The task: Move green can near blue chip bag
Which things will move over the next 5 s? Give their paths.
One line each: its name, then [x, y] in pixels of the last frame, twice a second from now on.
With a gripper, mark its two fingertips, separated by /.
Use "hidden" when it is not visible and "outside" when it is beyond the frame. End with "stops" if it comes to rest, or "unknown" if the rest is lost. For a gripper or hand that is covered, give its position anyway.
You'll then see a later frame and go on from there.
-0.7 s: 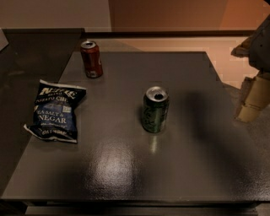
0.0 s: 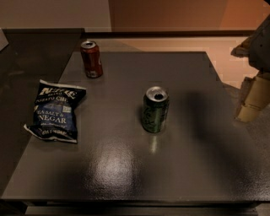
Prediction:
green soda can: [155, 110] [155, 110] [155, 110] [155, 110] [155, 110] [153, 110] [151, 109] [146, 109] [132, 109] [117, 109] [105, 109]
robot gripper: [240, 121]/[232, 53] [212, 130]/[206, 63] [195, 134]/[190, 69] [184, 135]/[179, 72] [172, 136]/[168, 75] [165, 128]/[162, 81] [157, 121]/[156, 86] [148, 116]/[148, 90] [133, 115]/[133, 89] [118, 115]/[118, 89] [105, 115]/[106, 88]

